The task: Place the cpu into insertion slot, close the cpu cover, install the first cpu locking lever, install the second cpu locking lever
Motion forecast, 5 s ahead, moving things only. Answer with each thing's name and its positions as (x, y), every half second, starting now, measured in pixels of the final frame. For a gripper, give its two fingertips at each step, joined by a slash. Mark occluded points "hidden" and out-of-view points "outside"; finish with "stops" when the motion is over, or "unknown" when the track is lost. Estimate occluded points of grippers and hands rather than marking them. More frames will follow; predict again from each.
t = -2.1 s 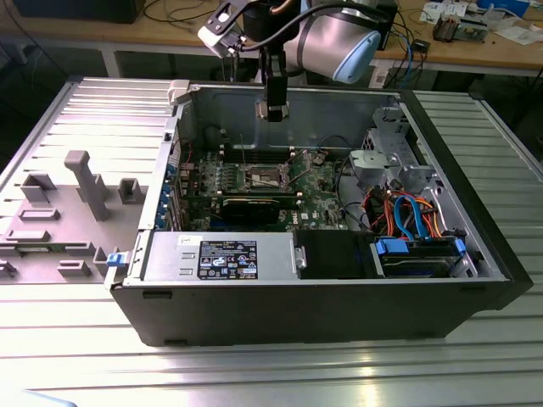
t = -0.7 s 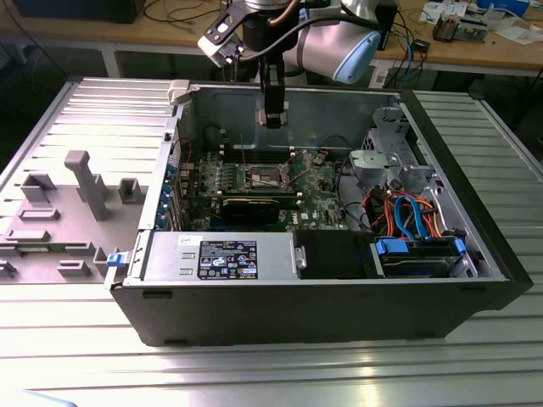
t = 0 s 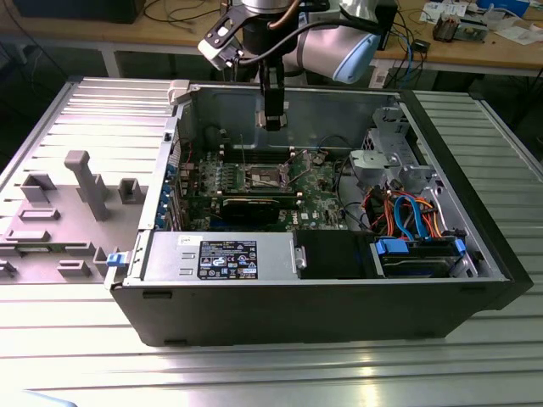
square silver CPU: (271, 120) (271, 121) (271, 125) (271, 128) (271, 130) (271, 130) (271, 130) (270, 133) (270, 136) (270, 140) (269, 143)
gripper: (273, 129)/(271, 112) (273, 129)/(271, 113) (272, 133)/(271, 117) (272, 137)/(270, 120) (272, 139)/(270, 123) (272, 139)/(270, 123) (272, 139)/(270, 123) (271, 142)/(270, 125) (271, 145)/(270, 129) (271, 149)/(269, 132) (271, 153)/(269, 136)

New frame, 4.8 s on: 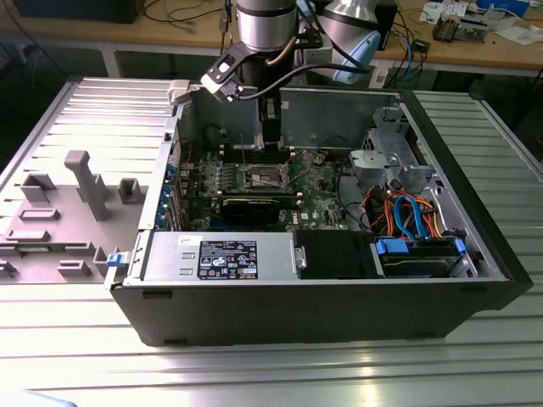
square silver CPU: (269, 142) (269, 144) (269, 146) (269, 146) (268, 148) (268, 150) stops
gripper: (271, 151)/(269, 135) (270, 155)/(269, 138) (270, 155)/(269, 139) (270, 155)/(269, 139) (270, 156)/(269, 140) (270, 160)/(268, 144) stops

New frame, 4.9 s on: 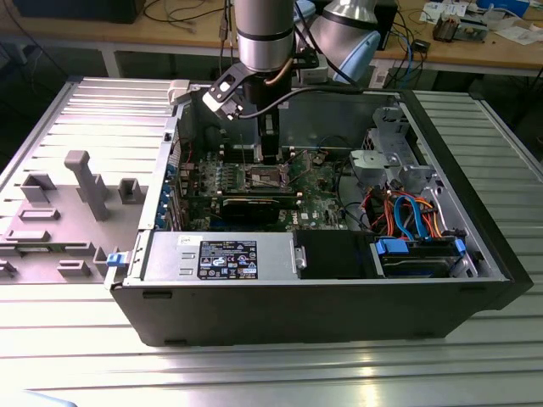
square silver CPU: (268, 153) (268, 154) (267, 155) (267, 157) (267, 157) (267, 158) (266, 159) (266, 161) stops
gripper: (269, 163)/(268, 146) (269, 163)/(268, 146) (269, 163)/(267, 147) (268, 165)/(267, 149) (269, 165)/(267, 149) (268, 166)/(267, 150) (268, 167)/(267, 151) (268, 169)/(267, 153) (268, 171)/(267, 155) stops

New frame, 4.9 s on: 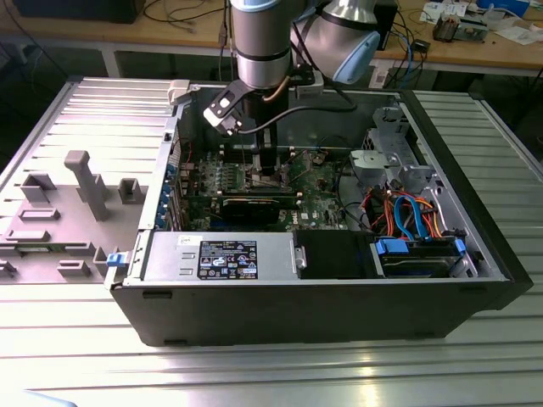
square silver CPU: (266, 165) (266, 167) (266, 169) (266, 169) (266, 170) (265, 172) (265, 174) stops
gripper: (268, 173)/(267, 157) (267, 177)/(266, 161) (267, 177)/(266, 161) (267, 177)/(266, 161) (267, 178)/(266, 162) (267, 179)/(265, 163) (266, 183)/(265, 167) stops

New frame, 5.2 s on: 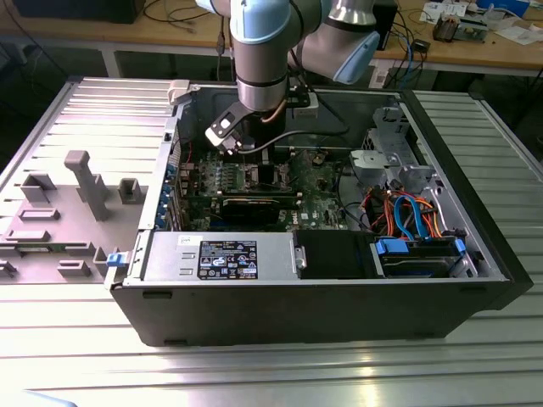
gripper: (266, 187)/(265, 168) (266, 184)/(265, 166) (267, 179)/(265, 161) (266, 175)/(266, 166) stops

